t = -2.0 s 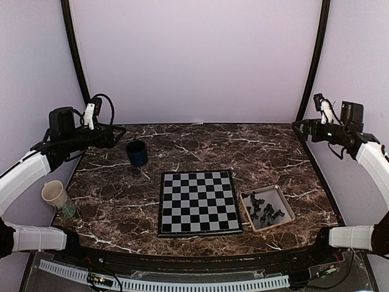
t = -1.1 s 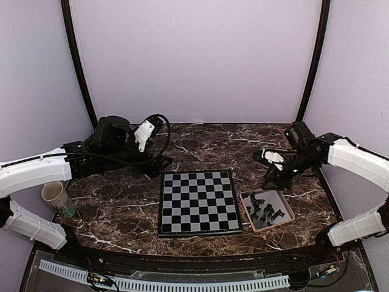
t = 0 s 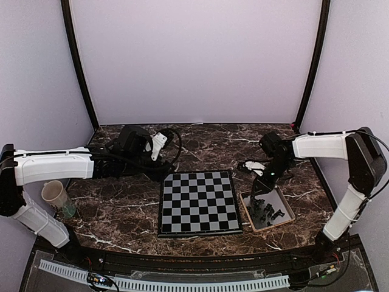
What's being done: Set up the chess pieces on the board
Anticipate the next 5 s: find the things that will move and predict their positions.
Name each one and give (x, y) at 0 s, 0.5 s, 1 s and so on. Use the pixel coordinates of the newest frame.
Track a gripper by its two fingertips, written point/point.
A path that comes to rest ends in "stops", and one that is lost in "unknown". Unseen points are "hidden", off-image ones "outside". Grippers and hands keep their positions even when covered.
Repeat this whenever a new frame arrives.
black chess rook: (253, 196) (252, 194) (249, 193) (241, 203) (238, 212) (234, 222) stops
tall black chess piece: (266, 210) (266, 210) (266, 210) (266, 210) (266, 210) (266, 210) (266, 210) (266, 210) (266, 210) (265, 207) (252, 195)
robot's left gripper: (161, 159)/(174, 168) (162, 160)/(175, 170) (163, 163)/(176, 173) (162, 169)/(174, 178) (161, 169)/(174, 178) (161, 169)/(173, 178) (161, 170)/(174, 179) (169, 172)/(181, 181) (171, 172)/(183, 182) stops
robot's right gripper: (252, 194)/(254, 190) (252, 193)/(253, 191) (251, 188)/(252, 186) (237, 211)/(237, 208) (235, 220)/(235, 218) (234, 224)/(233, 220) (236, 226)/(234, 216) (259, 197)/(261, 188) (266, 208)/(268, 200) (268, 207)/(269, 205) (261, 193)/(262, 191)

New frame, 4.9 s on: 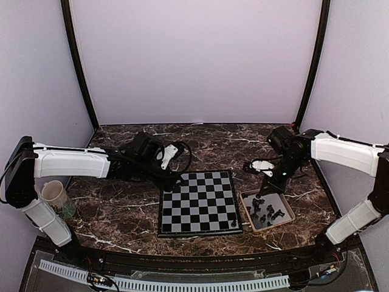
tall black chess piece: (259, 195) (225, 197) (209, 219) (206, 223) stops
robot's left gripper: (171, 173)/(184, 183) (169, 172)/(182, 181) (154, 172)/(168, 180) (152, 171)/(166, 179) (152, 171)/(166, 178) (152, 171)/(166, 178) (153, 172)/(167, 179) (160, 169)/(173, 177) (177, 175)/(188, 183) (179, 176)/(189, 185) (178, 178)/(188, 187)
robot's right gripper: (261, 193)/(262, 191) (227, 188)/(227, 186) (211, 218)/(211, 215) (207, 225)/(206, 223) (207, 226)/(206, 223) (207, 226)/(206, 222) (207, 228)/(205, 219) (236, 196)/(237, 186) (264, 202)/(267, 195) (259, 205)/(261, 198) (257, 205)/(258, 202)

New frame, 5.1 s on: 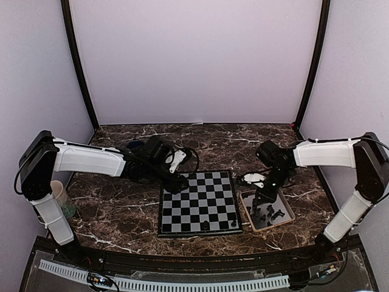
black chess knight: (256, 209) (244, 210) (231, 210) (223, 217) (223, 223) stops
robot's left gripper: (178, 178)/(188, 187) (177, 179)/(188, 188) (175, 182)/(186, 190) (164, 180)/(175, 187) (163, 179)/(175, 185) (163, 179)/(175, 186) (163, 179)/(175, 186) (165, 178)/(177, 185) (173, 173)/(184, 179) (174, 176)/(185, 183) (175, 177)/(185, 184)
robot's right gripper: (256, 204)/(257, 201) (257, 200)/(258, 198) (242, 195)/(242, 193) (225, 216)/(224, 214) (225, 221)/(225, 219) (226, 223)/(226, 221) (226, 225)/(225, 220) (229, 219)/(228, 210) (258, 212)/(258, 203) (264, 217)/(264, 209) (264, 214)/(264, 213)

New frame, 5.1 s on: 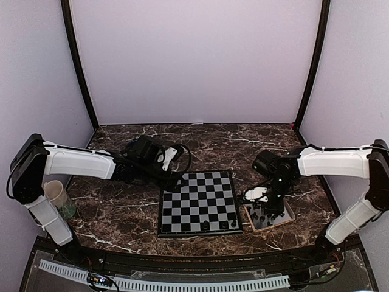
black chess bishop: (263, 218) (245, 218) (226, 217) (216, 219) (215, 223) stops
robot's left gripper: (175, 177)/(185, 184) (175, 177)/(186, 184) (168, 178)/(180, 184) (164, 176)/(175, 181) (164, 176)/(175, 181) (164, 176)/(176, 181) (164, 176)/(176, 181) (165, 178)/(176, 183) stops
robot's right gripper: (264, 214)/(264, 212) (249, 185)/(249, 184) (220, 201)/(220, 200) (215, 218)/(215, 216) (215, 221)/(215, 220) (215, 223)/(214, 220) (217, 221)/(215, 215) (250, 192)/(251, 188) (263, 199)/(264, 194) (263, 204)/(264, 199) (262, 203)/(263, 201)

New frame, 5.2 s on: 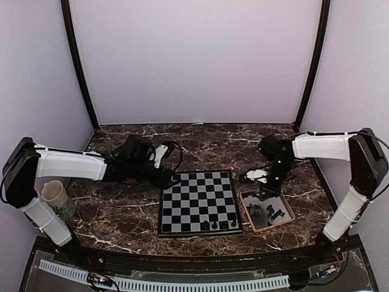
tall black chess piece: (257, 196) (238, 193) (218, 190) (215, 190) (216, 191) (217, 191) (219, 192) hidden hidden hidden hidden
robot's left gripper: (170, 176)/(180, 181) (178, 182)/(185, 193) (188, 183)/(190, 198) (202, 182)/(201, 197) (204, 187)/(203, 200) (205, 189)/(204, 196) (204, 190)/(204, 194) (206, 171)/(208, 175) (207, 167)/(209, 170) stops
robot's right gripper: (261, 199)/(262, 197) (227, 190)/(227, 188) (214, 195)/(214, 193) (212, 197)/(212, 196) (211, 198)/(211, 197) (211, 199)/(211, 198) (217, 188)/(217, 184) (226, 145)/(228, 142) (211, 155)/(212, 153) (207, 159)/(208, 158) (206, 162)/(207, 160)

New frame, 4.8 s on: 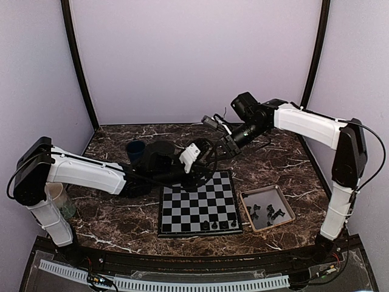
tall black chess piece: hidden (204, 164) (204, 164) (204, 164) (203, 172) (192, 208) (195, 220) (196, 224) stops
robot's left gripper: (206, 167)/(209, 170) (206, 164)/(209, 168) (206, 165)/(209, 169) (195, 162)/(205, 172) (148, 136)/(162, 143) (137, 137)/(151, 142) (140, 138)/(153, 143) stops
robot's right gripper: (207, 161)/(208, 159) (206, 163)/(207, 161) (206, 162)/(206, 161) (206, 160)/(207, 159) (206, 167)/(206, 165) (192, 206)/(192, 203) (195, 221)/(194, 218) (196, 224)/(195, 221) (196, 227)/(195, 223) stops

